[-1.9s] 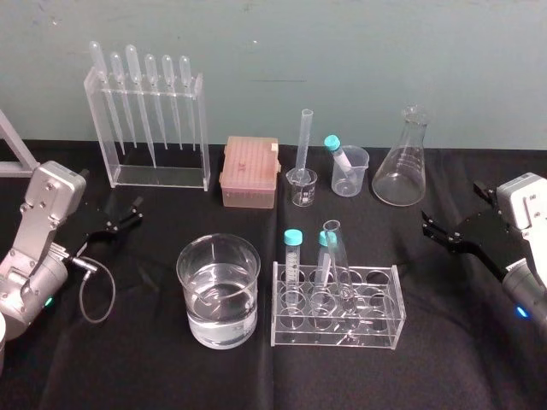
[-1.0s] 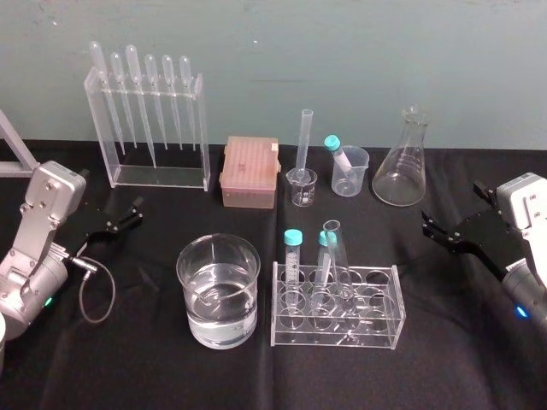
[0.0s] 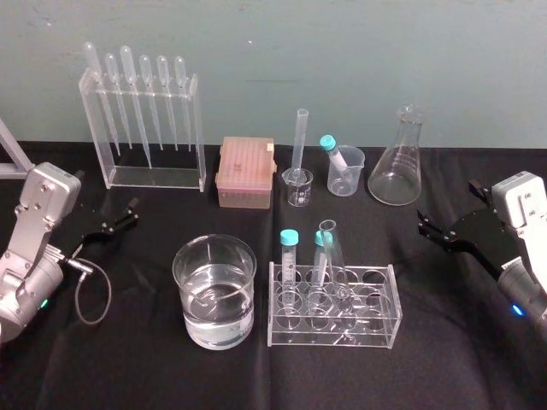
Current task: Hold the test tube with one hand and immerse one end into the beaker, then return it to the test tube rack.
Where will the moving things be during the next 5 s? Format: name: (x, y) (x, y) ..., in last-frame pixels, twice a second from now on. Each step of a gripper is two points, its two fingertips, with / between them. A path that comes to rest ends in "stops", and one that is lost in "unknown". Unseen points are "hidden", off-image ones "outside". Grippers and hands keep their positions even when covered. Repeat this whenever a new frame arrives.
robot's right gripper: (420, 206)/(468, 183) (442, 184)/(493, 164) (423, 104)/(476, 85) (339, 125)/(385, 97) (291, 183)/(332, 146) (288, 208)/(329, 170) (298, 227)/(338, 191) (295, 242)/(333, 207) stops

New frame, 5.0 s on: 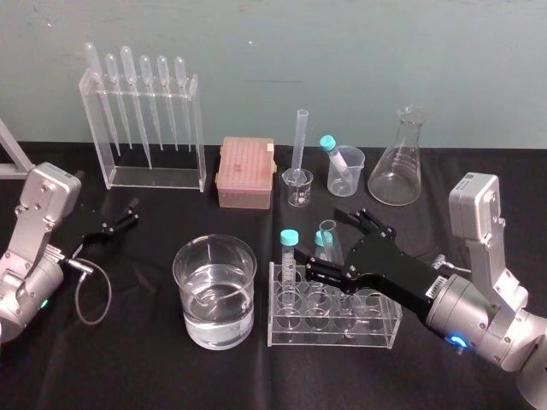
clear glass test tube: (338, 276) (339, 275) (340, 275) (341, 270) (342, 260) (343, 249) (340, 240) (335, 231) (334, 226) stops
robot's right gripper: (294, 245)/(332, 210) (296, 243)/(330, 211) (304, 235)/(322, 219) (310, 232)/(319, 223) (313, 229)/(322, 221) (318, 208)/(327, 200) (318, 180)/(328, 171) (308, 173)/(317, 163) stops

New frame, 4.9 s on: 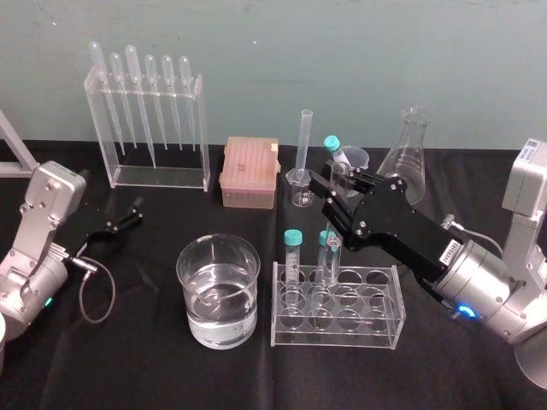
clear glass test tube: (335, 226) (335, 226) (315, 193) (288, 169) (232, 180) (216, 211) (216, 230) (217, 244) (218, 257) stops
robot's right gripper: (308, 176)/(318, 166) (308, 175)/(318, 166) (310, 152)/(319, 142) (257, 115)/(264, 103) (194, 130)/(199, 116) (180, 173)/(184, 161) (184, 191)/(188, 180) (182, 215)/(186, 205) (187, 221)/(191, 211) stops

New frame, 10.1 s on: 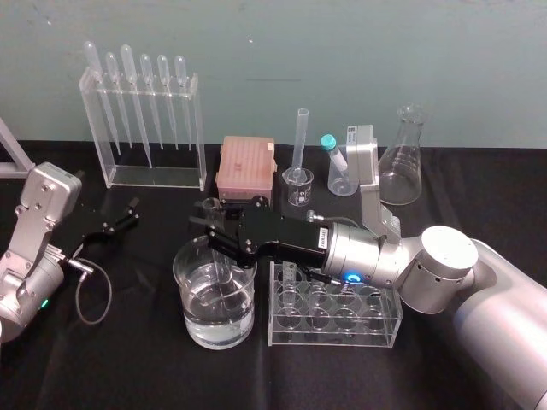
clear glass test tube: (220, 255) (220, 255) (220, 255) (222, 243) (229, 213) (250, 191) (326, 203) (354, 220) (347, 241) (349, 246) (349, 254)
robot's right gripper: (188, 220)/(192, 210) (188, 220)/(192, 210) (188, 220)/(192, 210) (183, 216)/(187, 205) (163, 177)/(167, 162) (204, 155)/(211, 137) (310, 158)/(320, 144) (323, 173)/(332, 162) (318, 198)/(327, 187) (326, 201)/(335, 191) (322, 203)/(331, 193)

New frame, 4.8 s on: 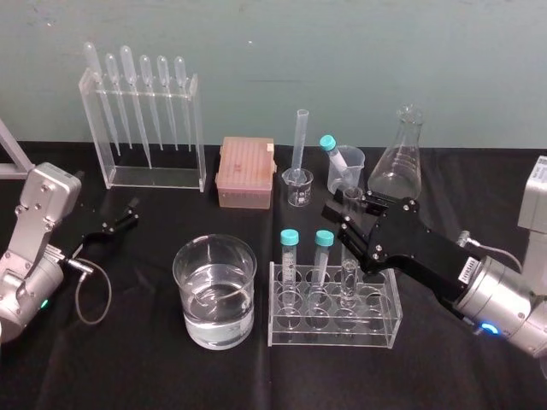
clear glass test tube: (350, 249) (347, 263) (344, 275) (344, 279) (342, 279) (338, 278) stops
robot's right gripper: (325, 202)/(333, 192) (319, 212)/(328, 202) (318, 229)/(325, 221) (317, 234)/(325, 225) (316, 234)/(325, 224) (307, 241)/(331, 214) (304, 247)/(336, 210) (300, 202)/(336, 151) (433, 186)/(488, 155) (464, 220)/(511, 205) (450, 226)/(493, 214)

